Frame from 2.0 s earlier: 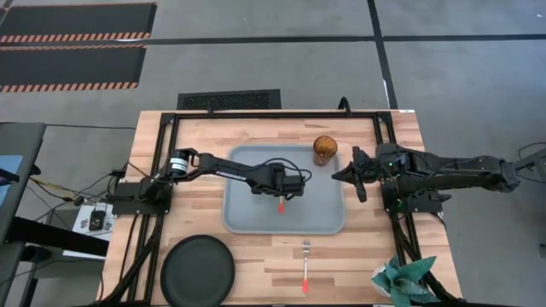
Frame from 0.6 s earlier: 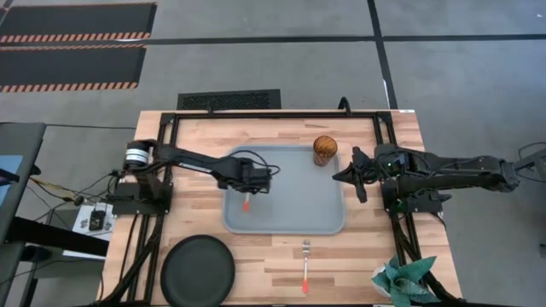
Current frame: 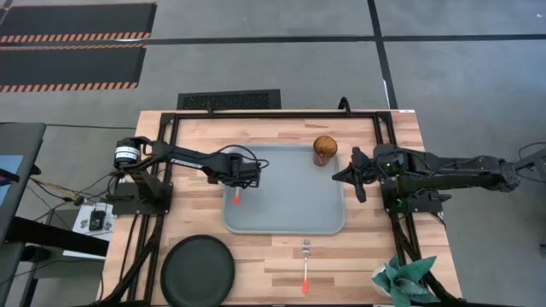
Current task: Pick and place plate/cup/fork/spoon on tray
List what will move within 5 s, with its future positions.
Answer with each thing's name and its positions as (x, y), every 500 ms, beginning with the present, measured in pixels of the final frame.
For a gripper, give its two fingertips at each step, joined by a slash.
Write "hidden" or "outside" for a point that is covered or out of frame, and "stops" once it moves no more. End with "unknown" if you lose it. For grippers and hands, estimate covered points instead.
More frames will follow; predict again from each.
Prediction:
robot's left gripper: (240, 180)/(240, 180) (240, 182)/(240, 182) (238, 182)/(238, 182) (238, 182)/(238, 182) (234, 182)/(234, 182) (234, 182)/(237, 182) (236, 178)/(240, 178) (263, 172)/(263, 172) (278, 181)/(278, 181) (277, 185)/(277, 185) (261, 181)/(261, 181)
robot's right gripper: (332, 178)/(332, 177) (332, 178)/(332, 178) (332, 178)/(332, 178) (332, 178)/(332, 178) (332, 178)/(332, 178) (332, 178)/(332, 178) (332, 178)/(332, 178) (332, 178)/(332, 178) (329, 175)/(329, 175) (325, 190)/(325, 190) (313, 222)/(313, 222)

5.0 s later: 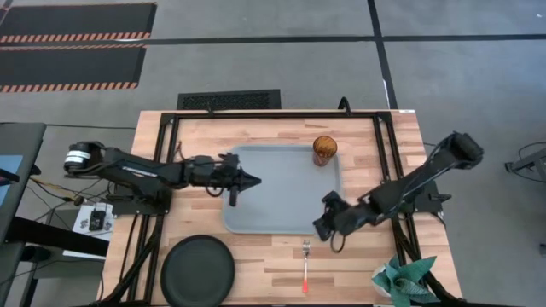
fork with orange handle: (305, 266) (305, 266) (305, 266) (307, 264) (297, 244) (276, 201) (268, 192) (269, 190) stops
robot's left gripper: (261, 181)/(261, 181) (239, 178)/(239, 178) (234, 179)/(234, 179) (234, 180)/(234, 180) (234, 180)/(234, 180) (234, 180)/(234, 180) stops
robot's right gripper: (313, 222)/(313, 222) (301, 254)/(307, 252) (301, 264)/(309, 264) (305, 260)/(306, 260) (295, 247)/(296, 247) (266, 190)/(267, 190) (265, 190)/(265, 190) (269, 186)/(269, 186) (268, 187)/(271, 187) (269, 184)/(273, 184) (271, 184)/(272, 183)

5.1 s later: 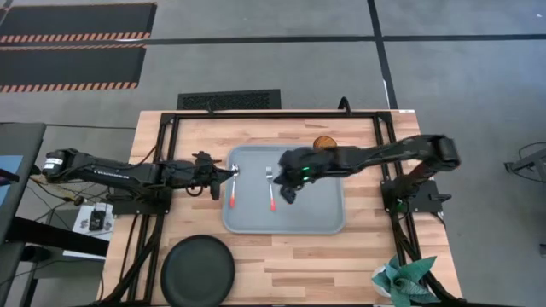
fork with orange handle: (270, 188) (270, 188) (270, 188) (270, 188) (270, 188) (270, 189) (265, 186) (258, 186) (252, 186) (247, 185) (245, 183)
robot's left gripper: (234, 173)/(234, 173) (250, 174)/(250, 174) (272, 185)/(275, 186) (269, 184)/(274, 185) (268, 184)/(273, 184) (270, 185)/(272, 186) (268, 183)/(268, 183) (259, 183)/(259, 183) (250, 181)/(250, 181) stops
robot's right gripper: (274, 183)/(274, 182) (310, 164)/(310, 164) (332, 159)/(332, 159) stops

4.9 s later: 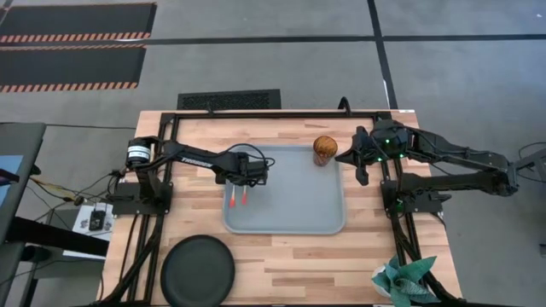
robot's left gripper: (246, 179)/(246, 179) (245, 180)/(245, 180) (244, 180)/(246, 180) (243, 180)/(244, 180) (246, 178)/(248, 178) (250, 178)/(252, 179) (247, 200)/(247, 200) (224, 220)/(224, 220) (203, 228)/(203, 231) (200, 232)/(199, 239) (201, 233)/(200, 239)
robot's right gripper: (335, 160)/(335, 160) (335, 160)/(335, 160) (335, 160)/(335, 160) (335, 160)/(335, 160) (335, 160)/(335, 159) (334, 159)/(334, 159) (334, 159)/(334, 159) (328, 158)/(328, 157) (318, 152)/(318, 152) (307, 155)/(308, 155) (308, 155)/(308, 155)

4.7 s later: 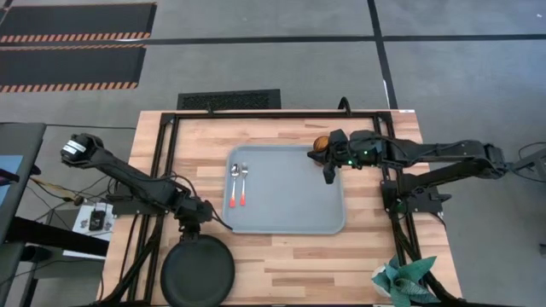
black round plate: (198, 271) (198, 271) (199, 272) (236, 256) (277, 208) (283, 189) (280, 181) (278, 180) (279, 180) (280, 183) (281, 185)
robot's left gripper: (201, 231)/(200, 237) (199, 233)/(198, 239) (198, 237)/(198, 237) (219, 231)/(219, 231) (251, 193)/(251, 193) (254, 182)/(254, 182) (250, 175)/(250, 175) (248, 175)/(248, 175) (250, 177)/(250, 177) stops

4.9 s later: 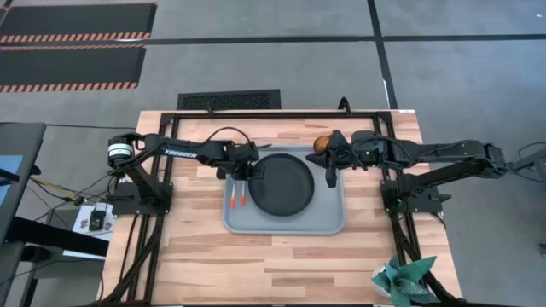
robot's left gripper: (251, 179)/(252, 179) (250, 179)/(253, 179) (252, 176)/(255, 177) (246, 158)/(247, 159) (230, 160)/(230, 160) (221, 165)/(221, 165) (217, 179)/(217, 179) (222, 182)/(222, 182) (218, 168)/(218, 168) (220, 178)/(220, 178) (219, 167)/(219, 167)
robot's right gripper: (306, 159)/(306, 158) (306, 159)/(306, 158) (306, 159)/(306, 158) (312, 160)/(312, 160) (340, 179)/(340, 179) (351, 177)/(351, 177) (351, 176)/(351, 176) (342, 176)/(342, 176) (345, 176)/(345, 175) (342, 172)/(342, 172) (348, 172)/(348, 172)

